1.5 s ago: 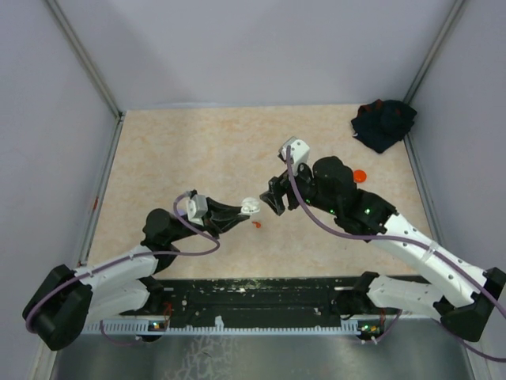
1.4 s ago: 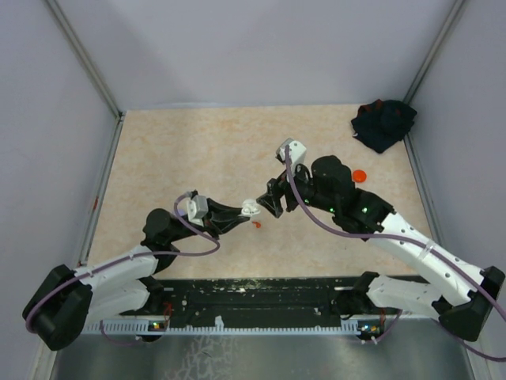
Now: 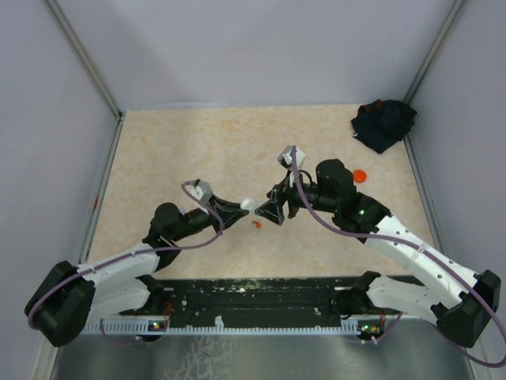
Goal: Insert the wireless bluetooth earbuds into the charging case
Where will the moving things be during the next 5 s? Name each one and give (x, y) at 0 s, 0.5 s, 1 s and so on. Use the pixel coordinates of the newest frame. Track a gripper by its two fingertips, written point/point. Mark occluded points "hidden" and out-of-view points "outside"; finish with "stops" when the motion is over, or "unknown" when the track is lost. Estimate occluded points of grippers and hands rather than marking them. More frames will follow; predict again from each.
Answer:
white charging case: (248, 205) (226, 207) (204, 209) (197, 214) (194, 217) stops
robot's left gripper: (246, 207)/(247, 209) (221, 203)/(223, 204) (203, 213)/(204, 212) (195, 219)/(199, 217) (181, 217)/(196, 209) (163, 194)/(186, 193) (167, 188)/(192, 194) (167, 190)/(192, 196) stops
robot's right gripper: (256, 210)/(267, 194) (263, 216)/(276, 201) (268, 217)/(283, 203) (269, 214)/(285, 201) (273, 212)/(290, 200) (284, 200)/(306, 195) (314, 188)/(338, 190) (346, 174)/(368, 183) (349, 166)/(369, 175) (349, 170)/(367, 178) (351, 172)/(365, 179)

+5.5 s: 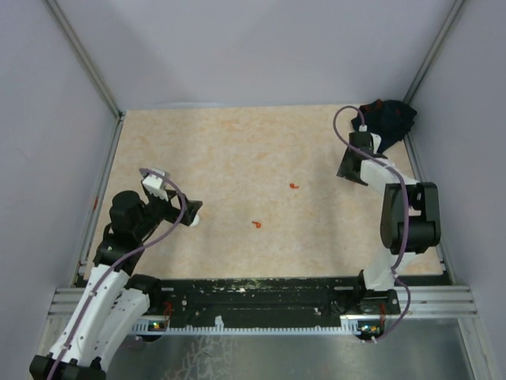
orange charging case: hidden (355, 177) (355, 175) (355, 175) (348, 180) hidden (261, 190) hidden hidden hidden hidden
robot's left gripper: (178, 193)/(201, 202) (181, 193)/(203, 203) (182, 194)/(203, 203) (182, 194)/(203, 203) (185, 195)/(206, 204) (201, 184)/(217, 193) (220, 188)/(229, 194) (235, 191)/(239, 196) (241, 198)/(243, 202) (244, 202)/(245, 203) (242, 202)/(242, 203)
robot's right gripper: (345, 176)/(359, 181) (348, 175)/(364, 181) (349, 173)/(364, 179) (351, 172)/(363, 177) (332, 176)/(345, 178) (293, 172)/(305, 167) (264, 193)/(271, 179) (251, 205)/(253, 188) (244, 207)/(243, 191) (242, 209)/(241, 193) (251, 210)/(251, 184)

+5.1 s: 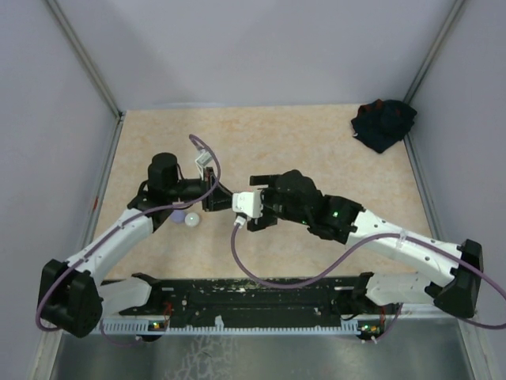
orange charging case: hidden (235, 199) (232, 200) (233, 204) (234, 204) (236, 206) (236, 211) (236, 210) (235, 210) (234, 208) (233, 206)
robot's left gripper: (240, 202)/(241, 203) (232, 199)/(233, 202) (231, 200)/(231, 204) (231, 204)/(231, 207) (232, 203)/(233, 208) (233, 207)/(233, 217) stops
robot's right gripper: (252, 208)/(254, 181) (249, 208)/(256, 184) (237, 210)/(239, 193) (235, 210)/(235, 204) (238, 209)/(238, 204) (243, 209)/(244, 204) (241, 217)/(241, 212) (242, 216)/(242, 211) (241, 214)/(241, 209) (241, 213)/(241, 208) (239, 210)/(240, 205)

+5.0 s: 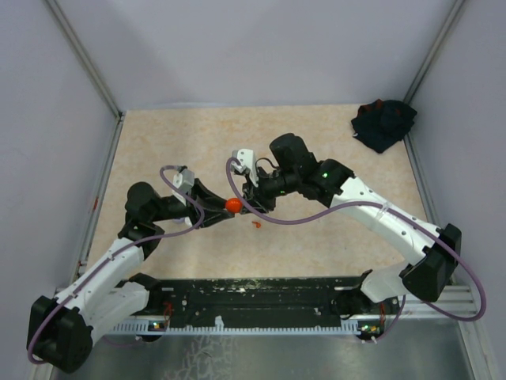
robot's right gripper: (239, 210)/(240, 205) (240, 212)/(241, 206) (240, 214)/(241, 206) (239, 216)/(240, 201) (239, 211)/(241, 196) (241, 208)/(244, 193) (240, 202)/(244, 187) (244, 203)/(248, 188) (239, 208)/(241, 195) (238, 208)/(238, 201) (238, 206)/(239, 202)

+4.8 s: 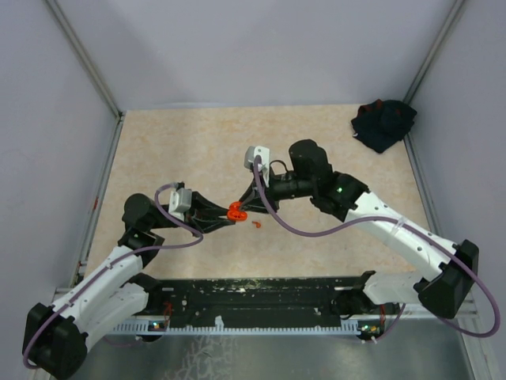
orange charging case: (237, 211) (240, 209) (239, 210) (238, 210) (237, 208) (228, 199) (213, 186) (209, 183) stops
robot's left gripper: (235, 215)/(235, 220) (235, 212)/(235, 221) (235, 211)/(235, 221) (235, 214)/(236, 217) (234, 211)/(234, 214) (225, 202)/(226, 205) (209, 189)/(211, 191) stops
robot's right gripper: (238, 206)/(239, 202) (239, 204)/(240, 200) (239, 206)/(239, 201) (238, 206)/(239, 201) (239, 200)/(243, 186) (254, 202)/(269, 184) (261, 218)/(275, 207) (255, 227)/(268, 217) (257, 231)/(271, 221) (266, 220)/(280, 212) (264, 216)/(276, 208)

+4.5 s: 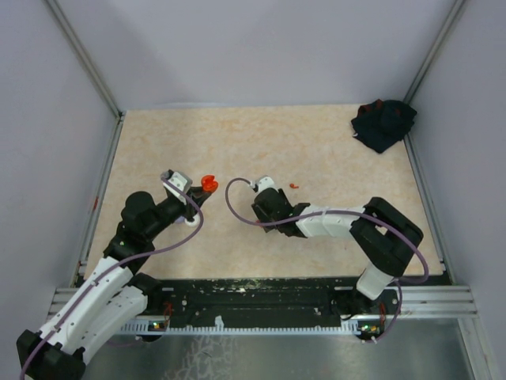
orange charging case: (209, 184) (207, 183) (204, 182) (201, 181) (200, 180) (201, 180) (204, 180) (210, 183) (217, 191) stops
robot's left gripper: (207, 190)/(210, 192) (208, 190)/(210, 192) (204, 189)/(206, 190) (199, 187)/(202, 188) (199, 187)/(201, 188) (199, 187)/(202, 189) (203, 186)/(205, 188) (207, 189)/(210, 191) (216, 197)/(218, 199) stops
robot's right gripper: (266, 220)/(280, 211) (263, 216)/(274, 208) (253, 216)/(260, 209) (252, 223)/(257, 216) (253, 227)/(257, 220) (255, 226)/(258, 223) (254, 222)/(256, 219) (248, 189)/(251, 187) (229, 190)/(232, 188) (220, 189)/(223, 187) (217, 194)/(220, 192)

